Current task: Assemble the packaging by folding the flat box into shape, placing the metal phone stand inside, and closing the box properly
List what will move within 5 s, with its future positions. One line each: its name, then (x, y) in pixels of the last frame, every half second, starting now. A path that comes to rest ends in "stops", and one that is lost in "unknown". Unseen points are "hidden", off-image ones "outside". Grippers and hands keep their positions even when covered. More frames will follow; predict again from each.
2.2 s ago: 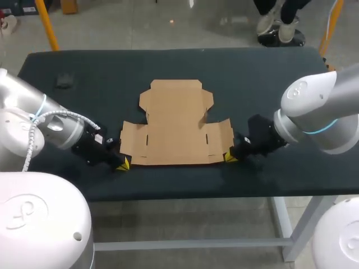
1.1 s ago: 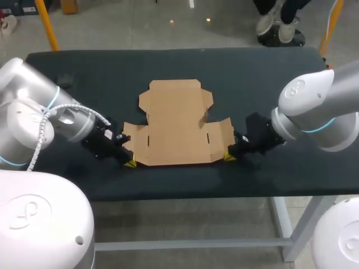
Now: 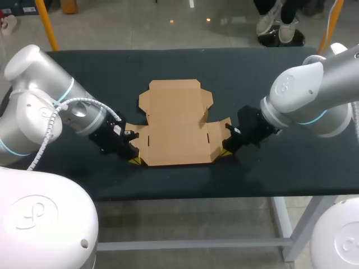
robot's left gripper: (137, 159) (142, 157) (147, 158) (150, 160) (152, 160) (154, 162) (155, 163) (156, 164) (156, 165) (156, 165) (151, 158)
robot's right gripper: (224, 153) (220, 151) (218, 151) (217, 152) (216, 152) (215, 154) (213, 156) (211, 158) (210, 162) (208, 161) (217, 156)

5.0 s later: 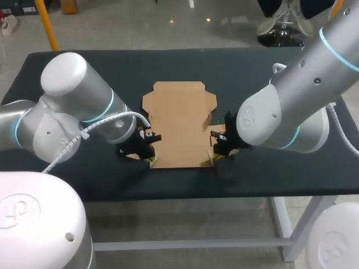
robot's left gripper: (151, 158) (140, 145) (133, 136) (129, 124) (124, 109) (125, 108) (127, 96) (123, 89) stops
robot's right gripper: (217, 156) (229, 145) (237, 133) (244, 122) (245, 108) (242, 107) (241, 104) (231, 99) (225, 97) (222, 98) (217, 99)

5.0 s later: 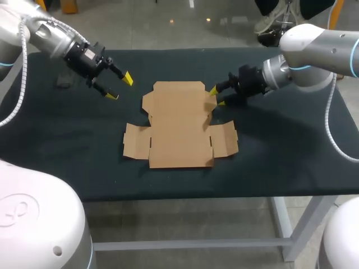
brown cardboard box: (181, 127) (180, 126) (179, 125) (178, 122) (178, 117) (177, 111) (175, 106) (174, 103) (172, 99) (169, 96) (167, 94)
robot's left gripper: (121, 88) (119, 90) (118, 92) (118, 90) (118, 91) (116, 81) (123, 74) (125, 74) (131, 73) (143, 69) (148, 69)
robot's right gripper: (217, 99) (211, 98) (210, 97) (211, 93) (212, 93) (212, 81) (212, 75) (211, 72) (210, 69) (207, 66) (205, 65)

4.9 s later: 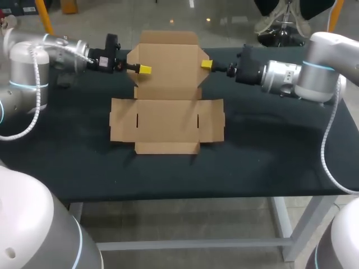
brown cardboard box: (168, 94) (167, 94) (167, 93) (166, 91) (166, 89) (167, 85) (168, 82) (169, 81) (172, 79) (177, 77) (179, 76)
robot's left gripper: (146, 69) (149, 69) (149, 69) (148, 69) (148, 67) (148, 63) (150, 60) (150, 59) (152, 57) (158, 53) (161, 53)
robot's right gripper: (206, 65) (204, 64) (204, 65) (203, 64) (209, 62) (224, 68) (232, 83) (230, 82) (232, 90) (240, 104) (241, 111)

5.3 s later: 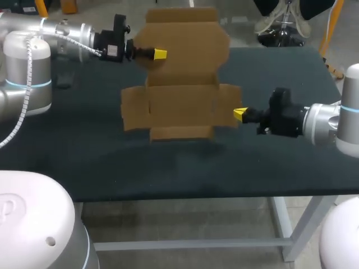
brown cardboard box: (181, 75) (178, 78) (176, 77) (174, 78) (173, 80) stops
robot's left gripper: (161, 53) (157, 59) (155, 56) (153, 58) (152, 63) (151, 67) stops
robot's right gripper: (239, 113) (234, 116) (229, 115) (226, 116) (219, 119) (208, 122) (203, 126) (190, 133) (182, 134) (179, 136) (179, 137)

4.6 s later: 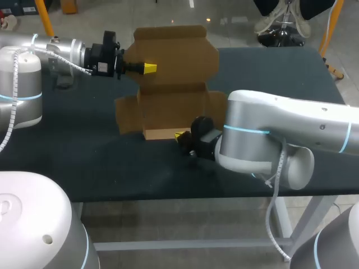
brown cardboard box: (173, 82) (173, 82) (173, 82) (172, 83) (172, 83) (173, 85) (174, 90) (175, 96) (175, 98) stops
robot's left gripper: (151, 67) (151, 67) (151, 67) (151, 67) (151, 67) (152, 69) (154, 78) (155, 88) (154, 92) stops

